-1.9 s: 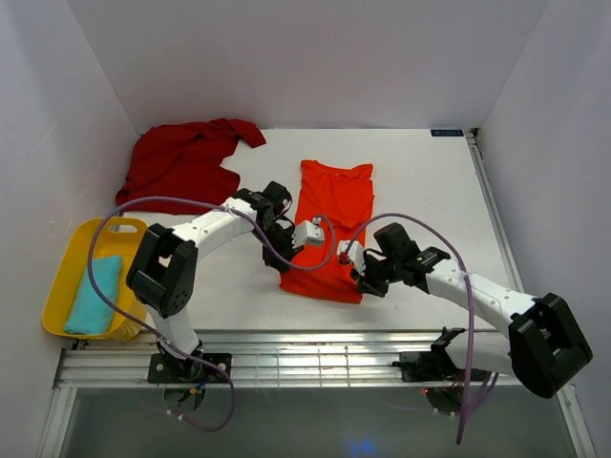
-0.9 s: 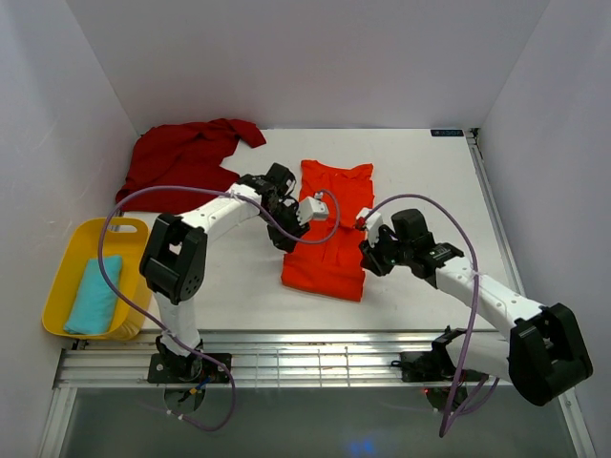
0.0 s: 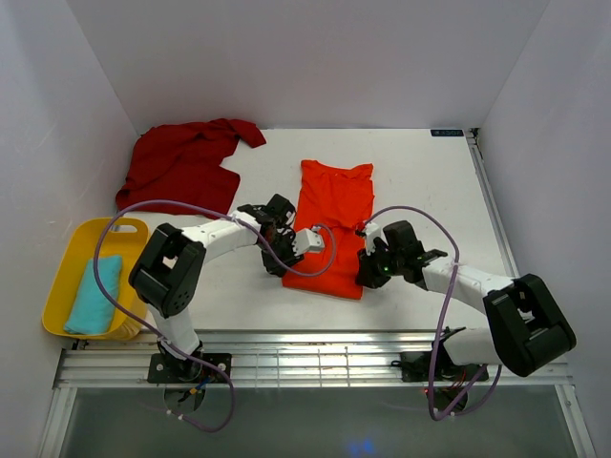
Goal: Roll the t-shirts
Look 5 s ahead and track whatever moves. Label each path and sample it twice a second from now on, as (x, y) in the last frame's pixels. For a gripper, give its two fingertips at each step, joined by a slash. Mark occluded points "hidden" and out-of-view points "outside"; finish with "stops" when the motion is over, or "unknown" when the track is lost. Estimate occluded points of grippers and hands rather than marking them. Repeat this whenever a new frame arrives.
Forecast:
orange t-shirt: (330, 230) (330, 230) (330, 230) (330, 230) (330, 230) (332, 236) (329, 245) (328, 244) stops
robot's left gripper: (282, 270)/(283, 275) (275, 261)/(276, 270) (288, 271)/(284, 290) (287, 272)/(284, 291) (287, 280)/(287, 282) (287, 286)/(287, 286) (287, 282)/(287, 282) (284, 263)/(284, 263) (284, 251)/(287, 260) (284, 233)/(288, 244) (286, 268)/(288, 279)
robot's right gripper: (356, 281)/(357, 280) (353, 270)/(356, 266) (342, 297)/(346, 280) (353, 306)/(358, 287) (350, 294)/(351, 290) (353, 303)/(353, 303) (356, 307)/(356, 307) (353, 279)/(354, 277) (357, 267)/(364, 257) (356, 259)/(361, 253) (354, 289)/(357, 285)

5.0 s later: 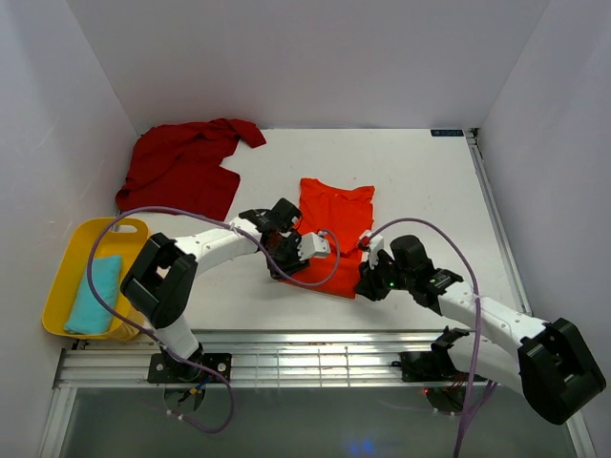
orange t-shirt: (327, 239) (328, 238) (328, 238) (328, 238) (328, 238) (328, 238) (328, 238) (330, 238) (323, 257) (324, 255) (324, 252)
robot's left gripper: (286, 268)/(288, 279) (288, 251)/(287, 280) (286, 262)/(280, 291) (290, 262)/(285, 288) (289, 266)/(285, 284) (288, 267)/(285, 285) (288, 271)/(286, 279) (288, 275)/(288, 275) (284, 299)/(284, 299) (289, 274)/(289, 274) (291, 264)/(291, 264)
robot's right gripper: (354, 289)/(357, 285) (350, 276)/(358, 268) (351, 271)/(358, 256) (349, 300)/(355, 280) (350, 296)/(356, 277) (346, 293)/(350, 271) (346, 294)/(350, 273) (353, 287)/(353, 287) (355, 298)/(355, 298) (359, 275)/(359, 275) (361, 267)/(364, 261)

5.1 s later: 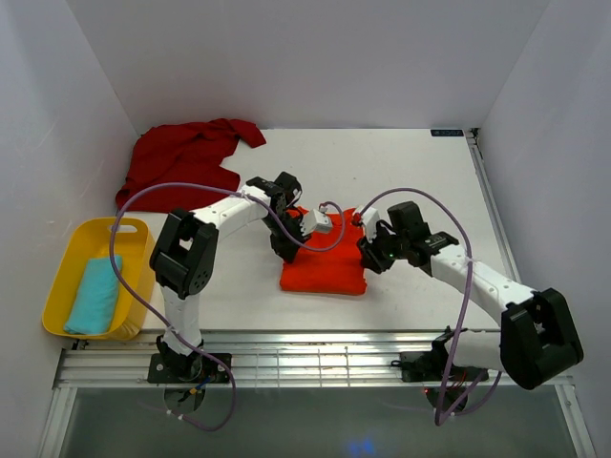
orange t-shirt: (325, 252) (325, 251) (325, 251) (325, 251) (325, 251) (325, 251) (325, 250) (327, 247) (325, 252) (321, 269) (319, 267)
robot's left gripper: (292, 262)/(292, 262) (292, 257)/(293, 259) (290, 243)/(295, 255) (292, 262)/(291, 282) (290, 263)/(287, 285) (290, 276)/(289, 285) (290, 272)/(290, 272) (291, 269)/(291, 269) (290, 272)/(290, 272) (288, 288)/(288, 288) (284, 267)/(284, 267)
robot's right gripper: (361, 264)/(366, 257) (355, 265)/(355, 265) (352, 266)/(352, 266) (353, 260)/(353, 260) (352, 258)/(353, 258) (353, 255)/(354, 254) (350, 282)/(353, 270) (358, 287)/(360, 273) (356, 288)/(356, 288) (355, 307)/(355, 307) (355, 279)/(355, 278)

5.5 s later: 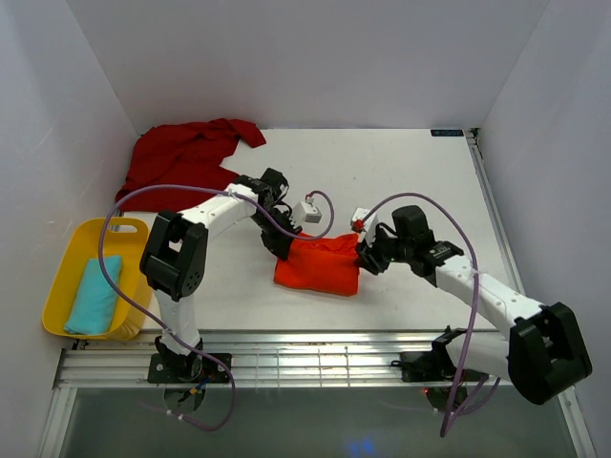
orange t-shirt: (318, 264) (317, 264) (316, 264) (316, 262) (316, 262) (317, 262) (318, 260) (317, 259) (310, 263) (305, 267) (302, 270)
robot's left gripper: (286, 259)/(286, 259) (283, 257)/(285, 260) (278, 245)/(282, 253) (263, 225)/(268, 236) (279, 267)/(276, 290) (282, 274)/(282, 274) (288, 262)/(288, 262) (282, 270)/(282, 270) (281, 272)/(281, 272) (269, 292)/(269, 292) (269, 273)/(269, 273)
robot's right gripper: (354, 262)/(359, 253) (341, 264)/(342, 263) (340, 266)/(340, 265) (338, 260)/(339, 259) (338, 258)/(338, 258) (338, 256)/(340, 252) (340, 284)/(342, 273) (342, 294)/(345, 274) (346, 286)/(346, 286) (340, 290)/(340, 290) (337, 276)/(337, 276)

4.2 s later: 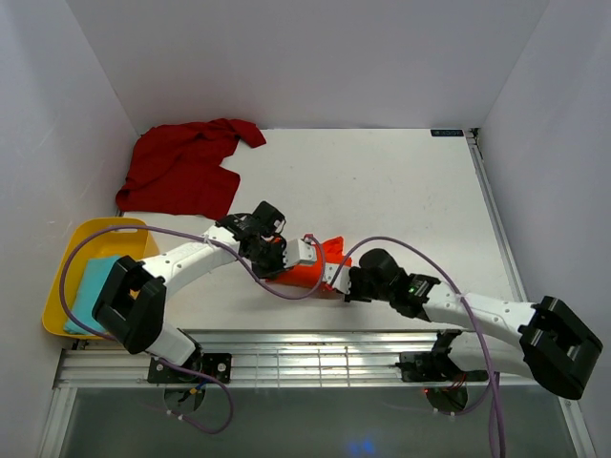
robot's left gripper: (275, 279)/(275, 279) (267, 289)/(267, 289) (269, 270)/(269, 270) (267, 268)/(267, 269) (266, 265)/(267, 266) (263, 266)/(267, 270) (264, 225)/(269, 247) (284, 239)/(287, 270) (298, 210)/(312, 243) (288, 233)/(300, 258) (267, 237)/(283, 259)
robot's right gripper: (345, 283)/(345, 283) (340, 296)/(340, 296) (339, 271)/(339, 271) (341, 263)/(345, 257) (317, 250)/(319, 246) (317, 257)/(318, 255) (317, 260)/(318, 257) (318, 256)/(320, 254) (318, 250)/(320, 247) stops

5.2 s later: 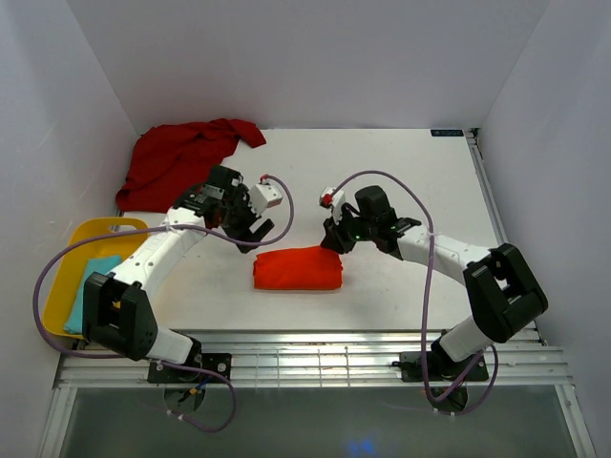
robot's left gripper: (243, 222)/(259, 246) (216, 205)/(232, 232) (213, 207)/(229, 234) (220, 218)/(236, 245) (214, 239)/(230, 265) (241, 219)/(262, 240) (249, 241)/(272, 247) (245, 259)/(267, 259) (237, 261)/(258, 259) (242, 267)/(261, 263) (253, 271)/(270, 267)
robot's right gripper: (321, 244)/(324, 240) (334, 221)/(336, 219) (346, 212)/(346, 212) (352, 224)/(352, 224) (344, 253)/(347, 253) (337, 254)/(344, 252) (325, 260)/(340, 259) (328, 258)/(344, 260) (329, 263)/(342, 264) stops

